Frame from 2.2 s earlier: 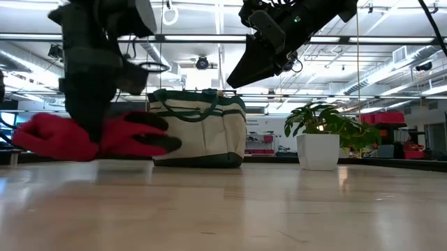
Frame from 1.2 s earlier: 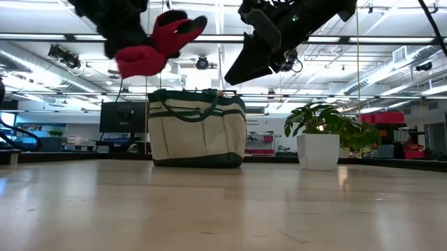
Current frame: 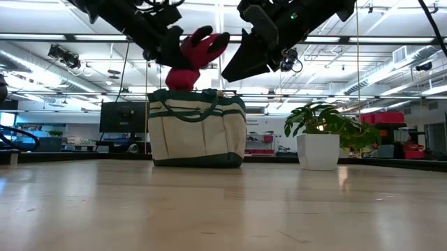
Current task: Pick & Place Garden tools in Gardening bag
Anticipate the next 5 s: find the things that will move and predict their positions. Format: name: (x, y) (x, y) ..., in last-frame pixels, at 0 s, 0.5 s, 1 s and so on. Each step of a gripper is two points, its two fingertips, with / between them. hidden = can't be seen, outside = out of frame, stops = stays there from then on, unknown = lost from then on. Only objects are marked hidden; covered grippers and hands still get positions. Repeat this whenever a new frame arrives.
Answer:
red and black gardening glove: (195, 59) (193, 68) (192, 77) (191, 86) (192, 94) (193, 95) (192, 95) (189, 94) (188, 92) (182, 96) (184, 97)
beige and green gardening bag: (197, 129) (196, 129) (196, 129) (195, 129) (193, 128) (193, 128) (191, 128) (187, 127) (184, 126) (178, 126) (179, 126)
robot's left gripper: (190, 69)/(191, 69) (192, 72)/(193, 72) (189, 85)/(190, 85) (182, 101)/(182, 102) (180, 113)/(181, 113) (180, 114)/(182, 113) (184, 104)/(186, 103) (176, 110)/(178, 108) (176, 105)/(177, 103) (168, 110)/(171, 105) (175, 86)/(178, 78)

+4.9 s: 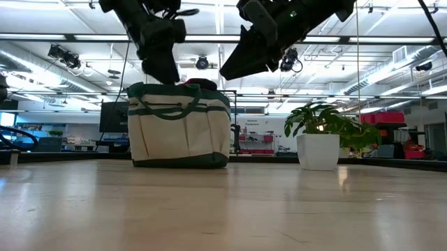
robot's left gripper: (174, 91)/(178, 83) (159, 59)/(157, 46) (131, 36)/(118, 15) (125, 63)/(112, 45) (123, 92)/(111, 77) (121, 101)/(108, 89) (117, 107)/(105, 95) (117, 105)/(105, 93) (120, 75)/(106, 58) (119, 62)/(103, 42) (119, 65)/(104, 45)
robot's right gripper: (222, 73)/(226, 77) (230, 45)/(234, 50) (273, 37)/(274, 46) (307, 59)/(306, 68) (318, 80)/(316, 88) (326, 101)/(324, 107) (326, 102)/(324, 106) (326, 87)/(324, 93) (339, 34)/(335, 45) (364, 0)/(357, 14) outside/(362, 11)

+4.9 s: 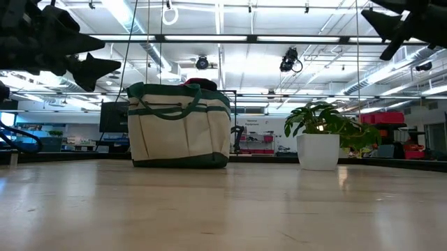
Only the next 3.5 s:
robot's left gripper: (119, 65)/(104, 45) (121, 66)/(107, 47) (124, 71)/(116, 54) (123, 70)/(114, 53) stops

